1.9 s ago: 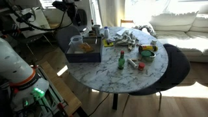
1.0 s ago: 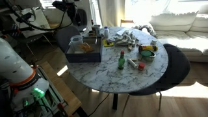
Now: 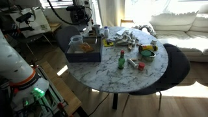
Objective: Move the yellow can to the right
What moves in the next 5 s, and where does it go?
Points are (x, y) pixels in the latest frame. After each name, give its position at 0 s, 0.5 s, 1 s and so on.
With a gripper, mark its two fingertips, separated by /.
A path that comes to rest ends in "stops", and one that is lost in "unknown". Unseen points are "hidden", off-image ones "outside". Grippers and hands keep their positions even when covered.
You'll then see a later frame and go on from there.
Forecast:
yellow can: (92, 34) (92, 34) (92, 34) (92, 34) (92, 34) (92, 34) (92, 34) (92, 34) (92, 35) (92, 35) (88, 33)
gripper: (88, 26)/(80, 26) (91, 25)/(83, 26) (92, 23)/(85, 25) (96, 28)/(89, 28) (96, 31)/(90, 31) (96, 30)/(90, 30) (97, 33)/(90, 32) (97, 33)/(92, 32) (96, 34)/(93, 33) (95, 34)/(94, 34) (92, 34)/(91, 33)

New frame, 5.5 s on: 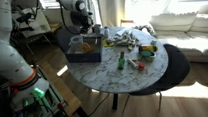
yellow can: (84, 31) (84, 29) (84, 28) (88, 27) (99, 26) (113, 34) (121, 42) (123, 48) (125, 51) stops
gripper: (87, 31)/(87, 31) (87, 28)/(86, 27) (85, 29)/(85, 29) (84, 30)/(84, 29) (100, 25)/(100, 24) (115, 35)/(115, 34) (119, 45)/(120, 45) (121, 50)/(121, 49) (123, 54)/(123, 53) (123, 49)/(125, 46) (114, 38)/(115, 34)

